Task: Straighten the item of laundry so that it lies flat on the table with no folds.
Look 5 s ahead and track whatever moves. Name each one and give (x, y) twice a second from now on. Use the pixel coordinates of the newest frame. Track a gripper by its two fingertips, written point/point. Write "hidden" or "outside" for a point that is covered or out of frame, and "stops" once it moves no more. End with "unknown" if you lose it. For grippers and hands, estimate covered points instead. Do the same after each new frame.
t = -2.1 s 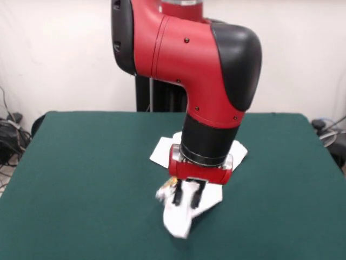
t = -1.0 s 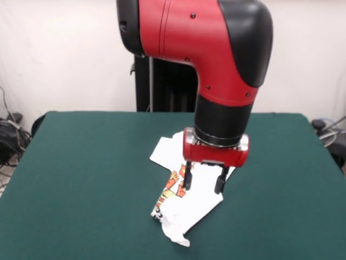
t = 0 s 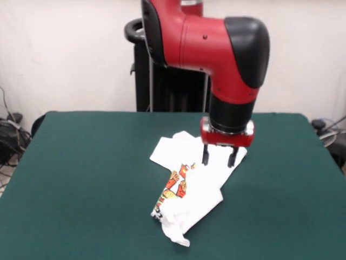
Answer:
white printed T-shirt: (192, 176) (192, 176) (192, 176) (192, 176) (192, 176) (192, 176) (192, 176) (192, 177) (193, 177) (199, 177) (212, 178)
gripper: (229, 166)/(211, 165) (236, 183)/(219, 182) (238, 180)/(221, 179) (242, 172)/(242, 172) (233, 170)/(233, 170) (230, 173)/(213, 171) (229, 182)/(213, 180) (228, 183)/(217, 182) (224, 183)/(224, 183) (228, 171)/(228, 171) (253, 155)/(253, 155)

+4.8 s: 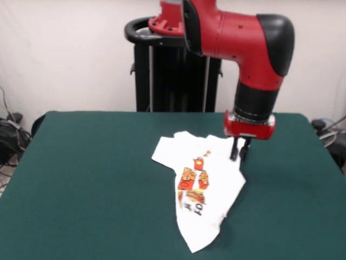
white printed T-shirt: (203, 177) (222, 177) (247, 170) (248, 170) (250, 170) (251, 170) (251, 170) (251, 170) (251, 170) (250, 166) (249, 157)
gripper: (238, 160)/(238, 160) (272, 155)/(272, 155) (294, 156)/(294, 156) (311, 155)/(297, 156) (334, 148)/(316, 151) outside/(338, 124) (338, 102)/(320, 106) (288, 104)/(271, 104) (254, 138)/(236, 137) (231, 155)/(215, 153) (235, 131)/(221, 130)

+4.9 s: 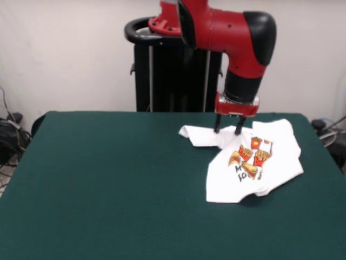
gripper: (235, 133)/(221, 132) (231, 136)/(217, 135) (231, 136)/(218, 136) (224, 136)/(224, 136) stops

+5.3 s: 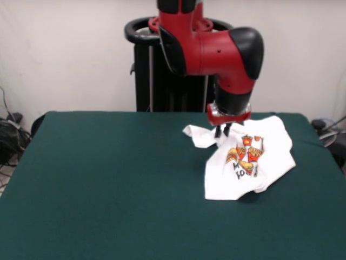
white printed T-shirt: (245, 155) (245, 156) (243, 160) (234, 178) (231, 192) (230, 196) (228, 197) (221, 196) (211, 194) (205, 191) (199, 177)
gripper: (223, 136)/(223, 136) (223, 136)/(223, 136) (223, 137)/(223, 137) (200, 156)/(200, 156) (191, 166)/(191, 166) (191, 186)/(191, 186) (187, 191)/(187, 191) (174, 191)/(174, 191) (161, 190)/(161, 190) (160, 184)/(160, 184) (165, 164)/(165, 164)

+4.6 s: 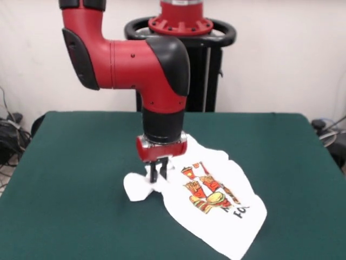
white printed T-shirt: (203, 189) (198, 172) (193, 156) (192, 149) (193, 149) (195, 149) (194, 151) (193, 152) (193, 152) (191, 152) (194, 159)
gripper: (161, 181)/(161, 181) (168, 156)/(168, 156) (175, 134)/(175, 134) (182, 128)/(170, 132) (193, 126)/(180, 129) (214, 131)/(201, 133) (220, 140)/(207, 141) (220, 139)/(207, 141) (218, 140)/(205, 141) (207, 141)/(193, 141) (209, 153)/(194, 153)

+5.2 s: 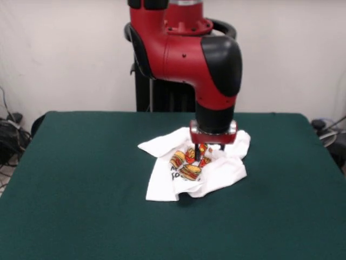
white printed T-shirt: (196, 162) (208, 164) (230, 160) stops
gripper: (217, 159)/(202, 159) (234, 161)/(218, 162) (267, 148)/(252, 149) (270, 140)/(255, 141) (262, 151)/(248, 152) (264, 151)/(250, 152) (269, 148)/(254, 148) (277, 119)/(261, 119) (262, 139)/(245, 137) (235, 175)/(218, 172) (219, 179)/(203, 175)

